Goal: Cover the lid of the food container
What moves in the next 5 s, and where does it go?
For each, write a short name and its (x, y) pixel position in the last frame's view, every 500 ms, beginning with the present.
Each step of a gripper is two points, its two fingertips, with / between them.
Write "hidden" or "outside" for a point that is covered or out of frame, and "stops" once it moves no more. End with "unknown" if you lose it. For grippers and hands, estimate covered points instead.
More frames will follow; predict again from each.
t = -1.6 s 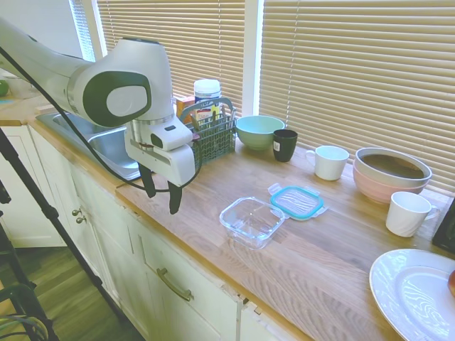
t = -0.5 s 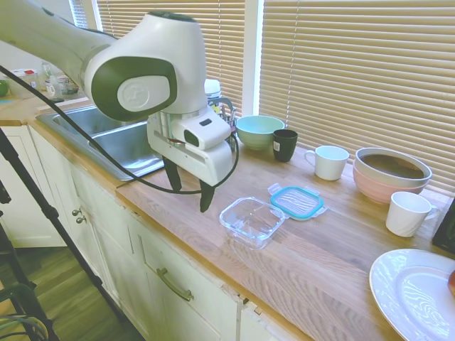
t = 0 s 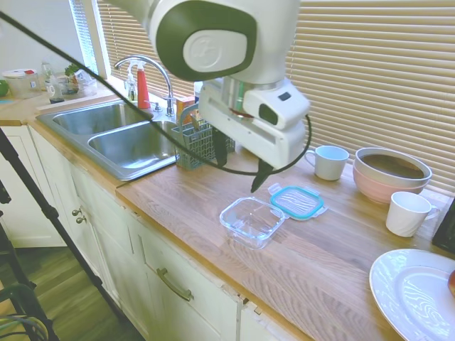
gripper: (254, 187)/(226, 164) (290, 180)/(261, 157) (317, 193)/(291, 168) (327, 206)/(302, 182) (330, 217)/(308, 192) (325, 216)/(304, 191) (322, 216)/(303, 191) (321, 211)/(303, 187) (322, 210)/(304, 186) (324, 211)/(306, 187) (321, 208)/(310, 194)

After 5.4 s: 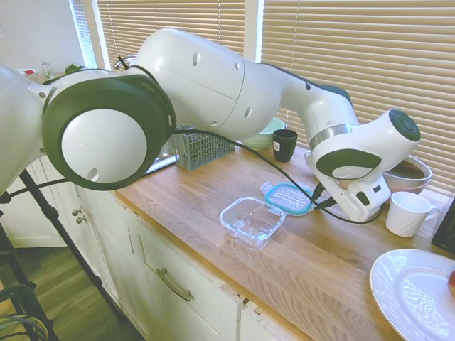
teal-rimmed clear lid: (289, 198) (294, 196) (309, 199) (324, 206) (334, 206) (308, 194) (288, 196) (277, 200) (274, 201) (280, 202) (287, 203)
gripper: (317, 205)/(314, 200) (316, 202)/(315, 202) (335, 193)/(335, 193) (346, 187)/(346, 187) (351, 179)/(351, 179) (318, 160)/(318, 160) (297, 157)/(297, 157) (287, 165)/(287, 165) (281, 163)/(281, 163) (291, 171)/(291, 171) (302, 173)/(302, 173)

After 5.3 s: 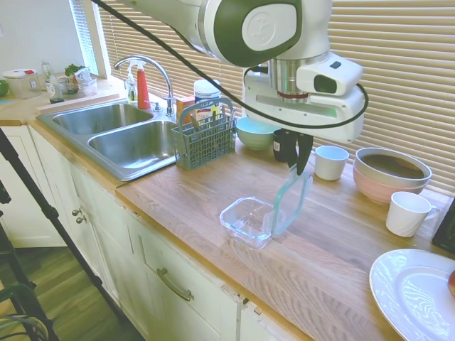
teal-rimmed clear lid: (290, 204) (284, 202) (276, 205) (271, 204) (268, 200) (263, 200) (257, 203) (254, 209) (255, 215) stops
gripper: (299, 168)/(299, 168) (291, 164)/(291, 164) (275, 167)/(275, 167) (267, 166)/(267, 166) (269, 163)/(269, 163) (254, 162)/(254, 162) (241, 171)/(241, 171) (234, 182)/(234, 182) (233, 191)/(233, 191) (235, 193)/(235, 193) (238, 187)/(237, 187)

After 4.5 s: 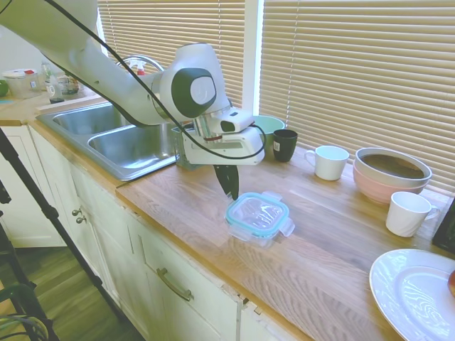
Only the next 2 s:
gripper: (235, 193)/(235, 193) (239, 187)/(237, 187) (248, 187)/(237, 186) (258, 176)/(234, 173) (252, 170)/(224, 161)

